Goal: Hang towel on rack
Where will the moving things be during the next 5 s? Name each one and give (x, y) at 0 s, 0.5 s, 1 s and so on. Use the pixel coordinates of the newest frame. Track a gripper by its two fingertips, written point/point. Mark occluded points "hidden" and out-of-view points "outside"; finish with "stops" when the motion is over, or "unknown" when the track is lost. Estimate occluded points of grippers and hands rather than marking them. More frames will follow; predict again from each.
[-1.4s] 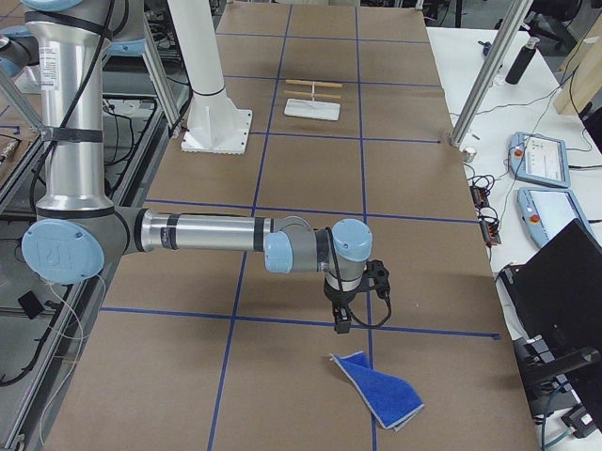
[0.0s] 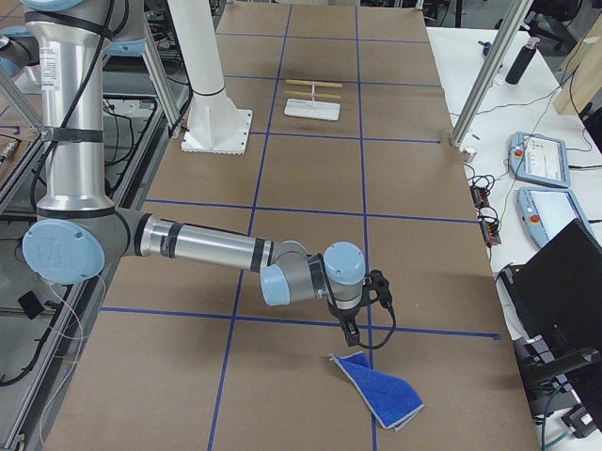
blue towel: (382, 391) (382, 391) (382, 391) (384, 387) (389, 371) (392, 339) (389, 280) (383, 230) (372, 192) (361, 155) (354, 128)
robot's left gripper: outside outside outside outside outside outside outside (368, 3)/(363, 8) (372, 26)/(374, 27) (367, 55)/(374, 54) (359, 76)/(370, 73)
robot's right gripper: (340, 306)/(350, 337) (330, 344)/(341, 375) (334, 350)/(345, 375) (347, 362)/(350, 367) (355, 356)/(356, 358) (377, 310)/(377, 311) (384, 256)/(384, 257) (370, 204)/(371, 205) (362, 161)/(362, 162) (353, 129)/(353, 130) (345, 104)/(345, 105)

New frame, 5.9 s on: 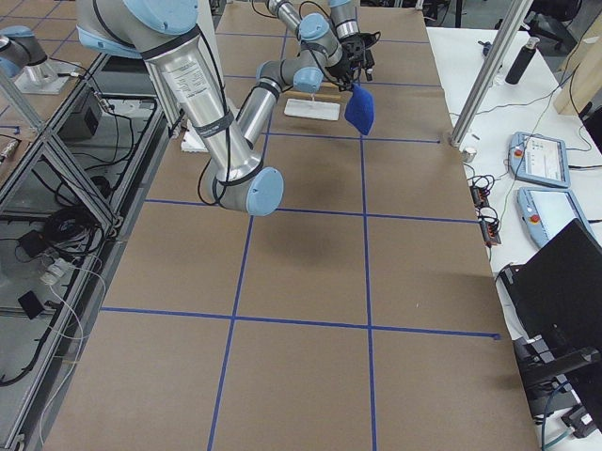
blue towel: (359, 110) (357, 111) (355, 112) (353, 113) (349, 112) (347, 107) (341, 101) (335, 95) (328, 89) (327, 92) (327, 97)
robot's left gripper: (352, 91)/(367, 83) (348, 94)/(361, 87) (354, 92)/(354, 91) (354, 91)/(354, 90) (353, 89)/(354, 88) (347, 82)/(347, 82) (327, 79)/(327, 79) (320, 70)/(321, 70) (328, 63)/(328, 63) (336, 69)/(338, 69) (348, 60)/(349, 62)
robot's right gripper: (352, 87)/(352, 88) (352, 87)/(352, 88) (350, 88)/(350, 89) (347, 92)/(347, 94) (345, 99)/(345, 118) (353, 121)/(351, 141) (366, 148)/(367, 166) (377, 164)/(381, 183) (383, 176)/(389, 195) (382, 191)/(391, 212) (390, 215)/(400, 239)

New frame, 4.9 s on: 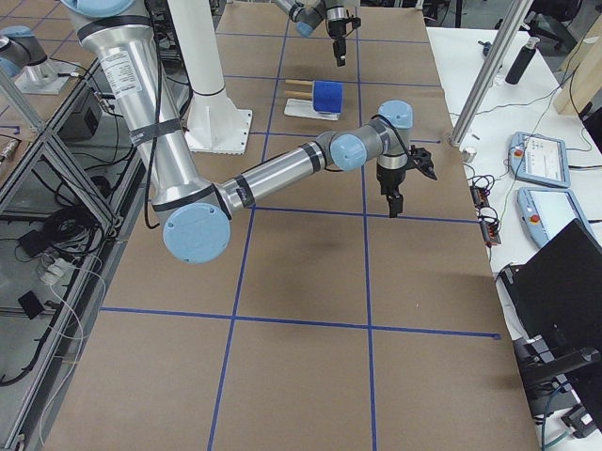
robot's left gripper: (345, 63)/(347, 63) (357, 42)/(355, 49) (363, 12)/(357, 21) outside/(346, 2) outside/(342, 0) stops
robot's right gripper: (389, 209)/(398, 232) (385, 246)/(396, 273) (368, 269)/(378, 298) (363, 277)/(372, 307) (362, 279)/(370, 309) stops

